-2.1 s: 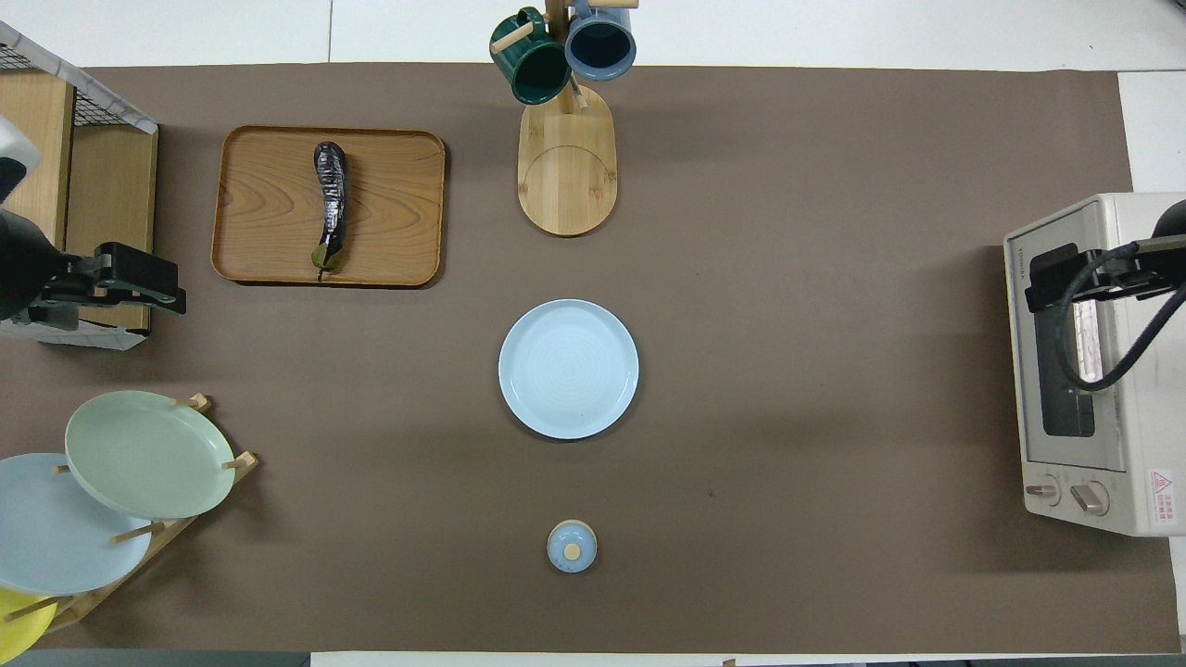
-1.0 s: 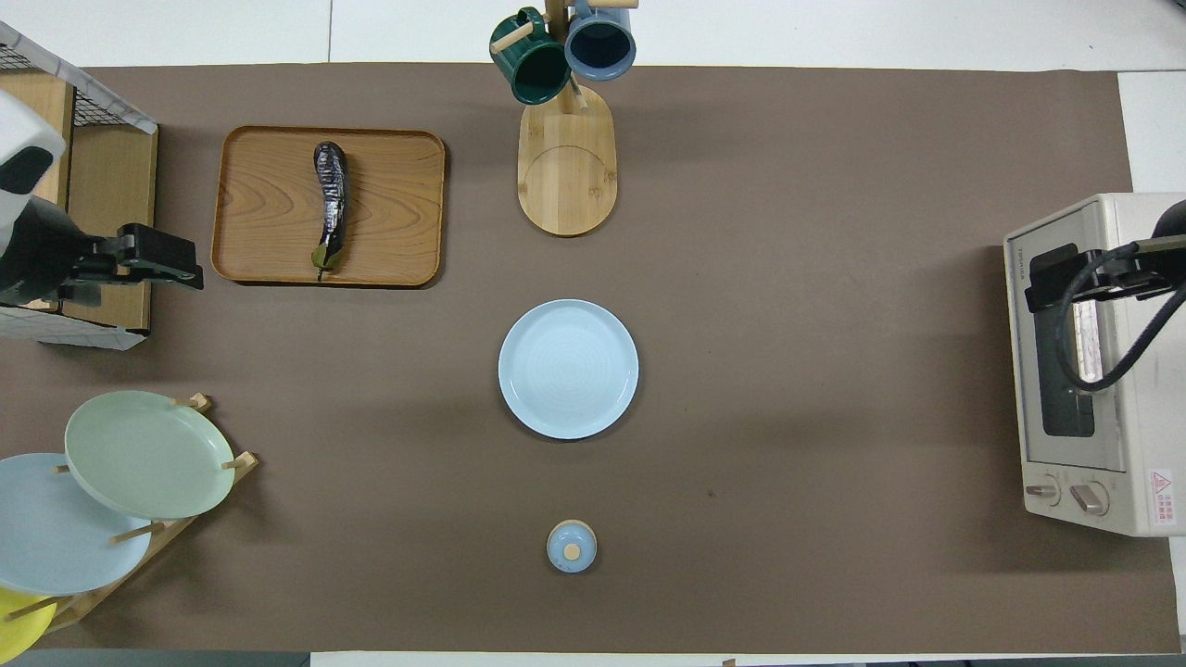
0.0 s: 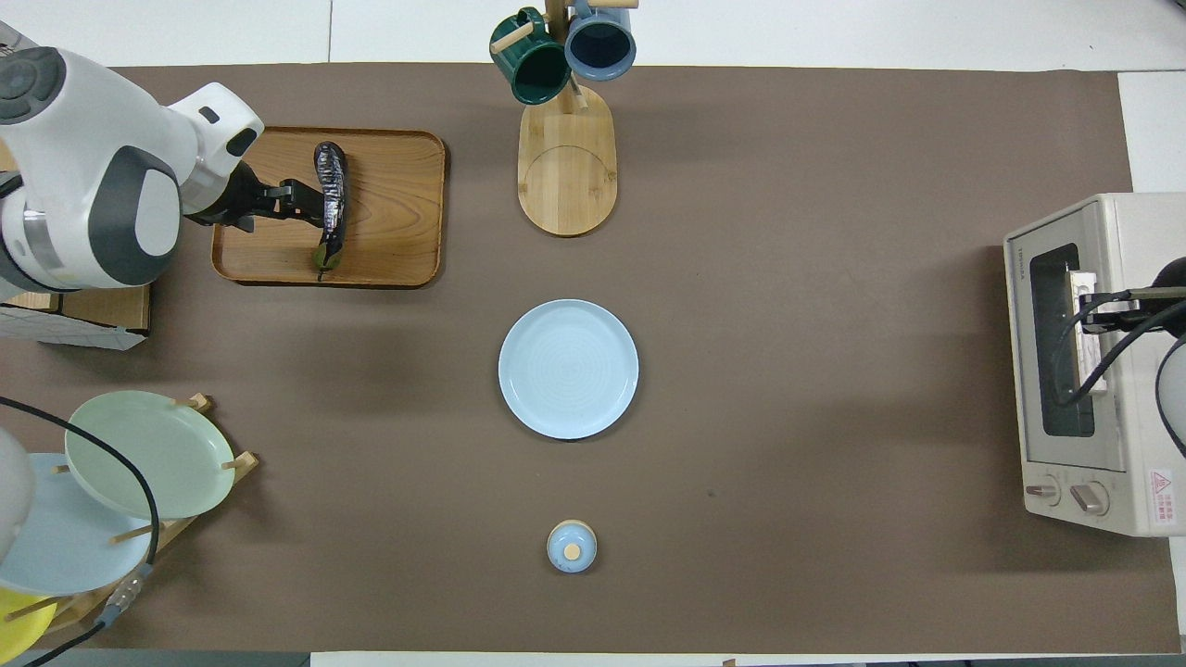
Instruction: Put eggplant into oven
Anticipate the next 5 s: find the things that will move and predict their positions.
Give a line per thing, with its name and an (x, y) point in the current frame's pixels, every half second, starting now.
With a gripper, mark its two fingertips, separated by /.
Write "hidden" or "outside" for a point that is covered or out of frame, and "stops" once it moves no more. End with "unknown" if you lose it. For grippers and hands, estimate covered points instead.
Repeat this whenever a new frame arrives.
dark purple eggplant: (332, 206) (332, 206) (332, 206) (332, 206) (330, 203) (323, 212) (392, 266) (531, 350) (546, 356) (555, 358) (577, 361)
oven door with glass window: (1062, 341) (1062, 341) (1062, 341) (1042, 338) (998, 341) (969, 346) stops
robot's left gripper: (316, 215)/(252, 220) (351, 212)/(290, 212) (358, 218)/(297, 215) (359, 226)/(301, 221) (342, 225)/(324, 224) (327, 226)/(309, 224) (432, 295)/(411, 295) (546, 362)/(526, 362) (568, 371)/(549, 370) (580, 367)/(536, 366) (465, 292)/(391, 298)
robot's right gripper: (1095, 323)/(1094, 323) (1086, 332)/(1085, 332) (1096, 340)/(1095, 340) (1055, 340)/(1054, 340) (953, 337)/(953, 337) (900, 333)/(899, 333) (885, 325)/(885, 325) (822, 332)/(814, 331) (804, 333)/(775, 333) (803, 334)/(762, 334) (756, 335)/(712, 338)

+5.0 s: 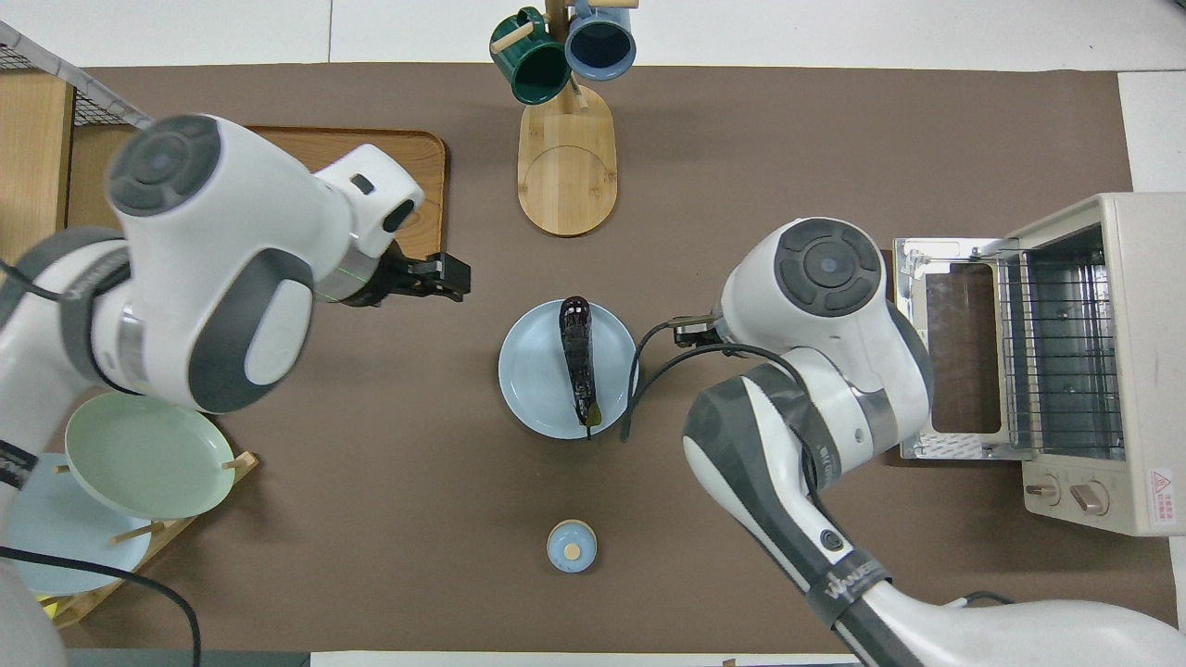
dark purple eggplant: (578, 361) hidden (579, 361) (582, 359) (582, 359) (596, 357) (674, 342) (752, 328) hidden hidden (1036, 341)
light blue plate: (569, 369) (569, 369) (569, 369) (569, 369) (569, 369) (583, 366) (660, 349) (736, 332) (909, 341) (990, 353) (1015, 357)
robot's left gripper: (458, 289)/(384, 295) (291, 264)/(209, 268) (232, 307)/(141, 309) (199, 315)/(100, 316) (190, 316)/(89, 316) (188, 313)/(87, 317) (188, 308)/(86, 316) (187, 301)/(86, 310) (188, 301)/(87, 311) (189, 318)/(87, 327) (189, 323)/(87, 332)
robot's right gripper: (752, 335)/(709, 338) (582, 350)/(538, 354) (525, 340)/(483, 344) (513, 366)/(478, 373) (517, 377)/(489, 382) (510, 382)/(506, 383) (556, 366)/(554, 366) (656, 338)/(654, 338) (845, 349)/(843, 349) (934, 365)/(933, 365) (957, 382)/(956, 383)

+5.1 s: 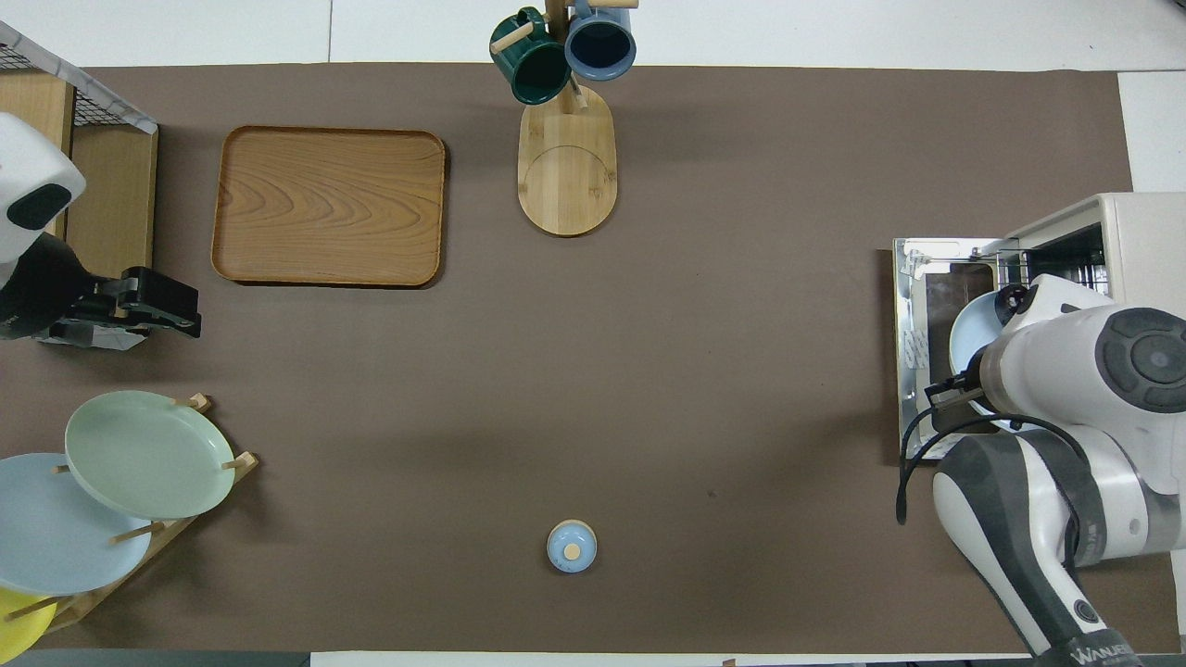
dark purple eggplant: (1036, 341) (1053, 332) (1068, 326) (1077, 324) (1075, 324) hidden (1079, 324) stops
light blue plate: (1017, 358) (1034, 352) (1047, 347) (1055, 344) (1051, 343) hidden (1054, 345) stops
robot's right gripper: (966, 382)/(965, 383) (979, 380)/(977, 380) (1000, 376)/(998, 377) (1010, 374)/(995, 381) (1015, 353)/(980, 369) (900, 335)/(899, 335) (866, 344)/(865, 344) (876, 346)/(875, 346) (887, 348)/(886, 349) (898, 345)/(897, 346) (928, 335)/(927, 335)

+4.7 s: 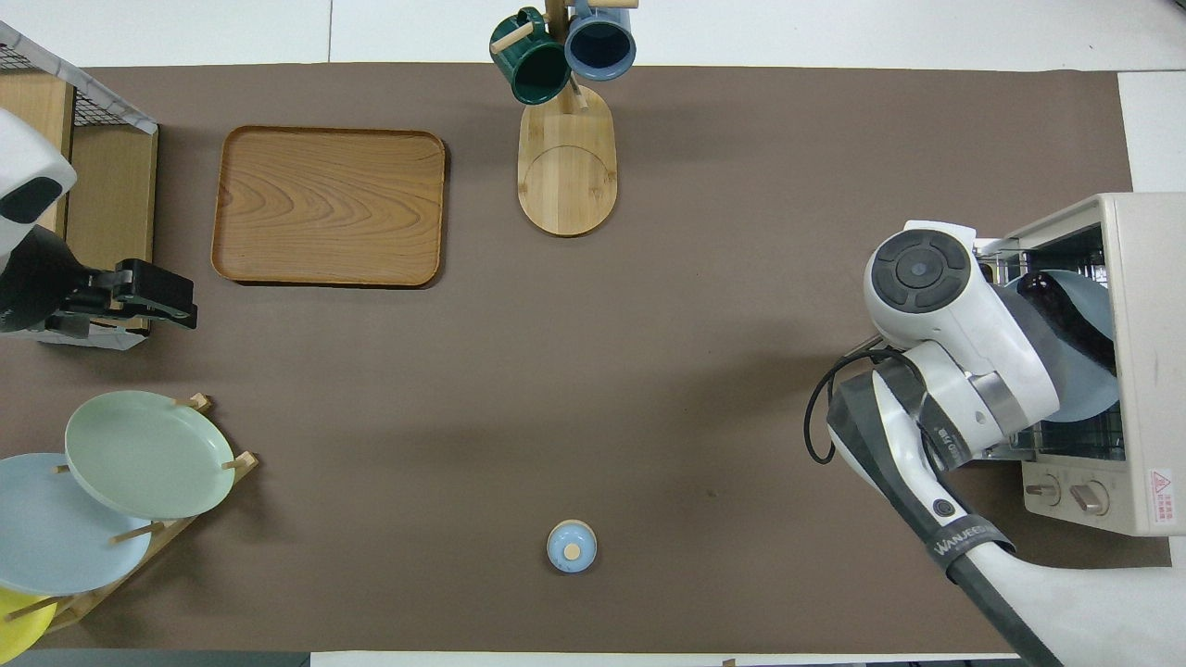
oven door with glass window: (962, 348) (962, 348) (962, 348) (962, 348) (966, 346) hidden (1058, 341) stops
robot's right gripper: (923, 336)/(922, 336) (890, 335)/(889, 336) (880, 341)/(879, 341) (885, 347)/(885, 347) (891, 347)/(890, 347) (926, 338)/(925, 338) (1026, 328)/(1026, 328) (1108, 332)/(1107, 332) (1116, 312)/(1100, 317) (1121, 291)/(1036, 321) (1154, 295)/(1055, 321)

